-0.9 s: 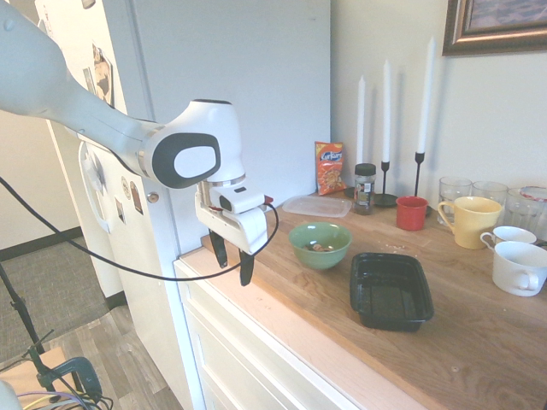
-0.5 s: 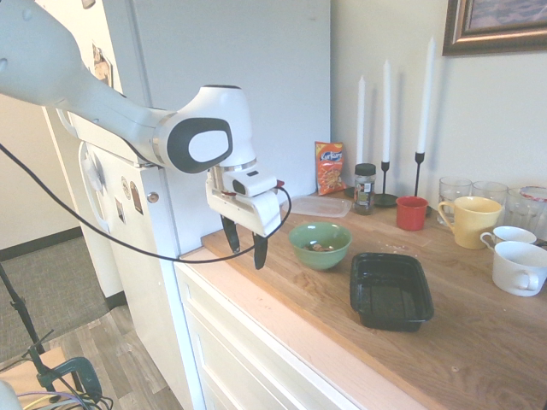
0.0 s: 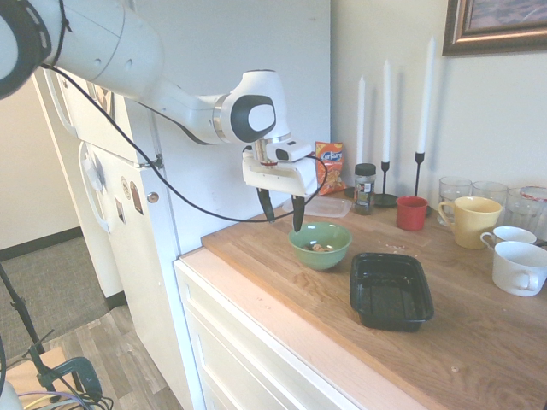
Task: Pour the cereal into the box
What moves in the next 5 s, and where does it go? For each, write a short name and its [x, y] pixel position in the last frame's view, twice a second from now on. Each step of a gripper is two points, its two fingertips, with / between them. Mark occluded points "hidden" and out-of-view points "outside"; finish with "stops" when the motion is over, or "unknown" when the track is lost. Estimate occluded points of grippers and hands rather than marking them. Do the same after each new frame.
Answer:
green bowl: [320, 245] [320, 245] [320, 245] [320, 244] [322, 242] [324, 241] [321, 233] [335, 221] [349, 230] [354, 241] [359, 245]
brown cereal flakes: [320, 251] [320, 251] [320, 251] [320, 250] [321, 249] [323, 249] [320, 242] [333, 233] [347, 242] [353, 255] [364, 270]
gripper: [299, 228]/[275, 221] [314, 232]/[291, 227] [319, 246]/[296, 240] [318, 247]/[301, 243] [313, 244]/[304, 242] [311, 241]/[306, 240] [303, 229]/[301, 229] [315, 210]/[314, 209] [338, 217]/[337, 216] [340, 220]/[338, 218] [341, 216]/[340, 214]

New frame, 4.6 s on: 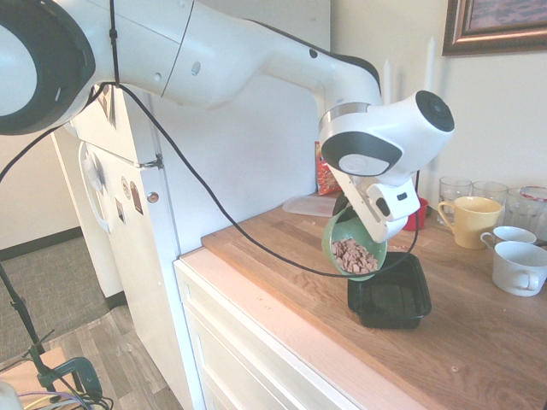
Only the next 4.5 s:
green bowl: [354, 243] [360, 246] [367, 248] [372, 248] [370, 244] [344, 217] [316, 222] [308, 228] [302, 233] [296, 233]
brown cereal flakes: [354, 257] [367, 274] [379, 290] [387, 302] stops
gripper: [338, 220]/[337, 218] [343, 212]/[342, 210] [359, 220]/[358, 218] [360, 219]/[359, 217] [358, 215]/[357, 213] [324, 198]/[323, 197] [298, 217]/[296, 216] [292, 232]/[291, 232] [287, 237]/[285, 237] [279, 230]/[274, 230]

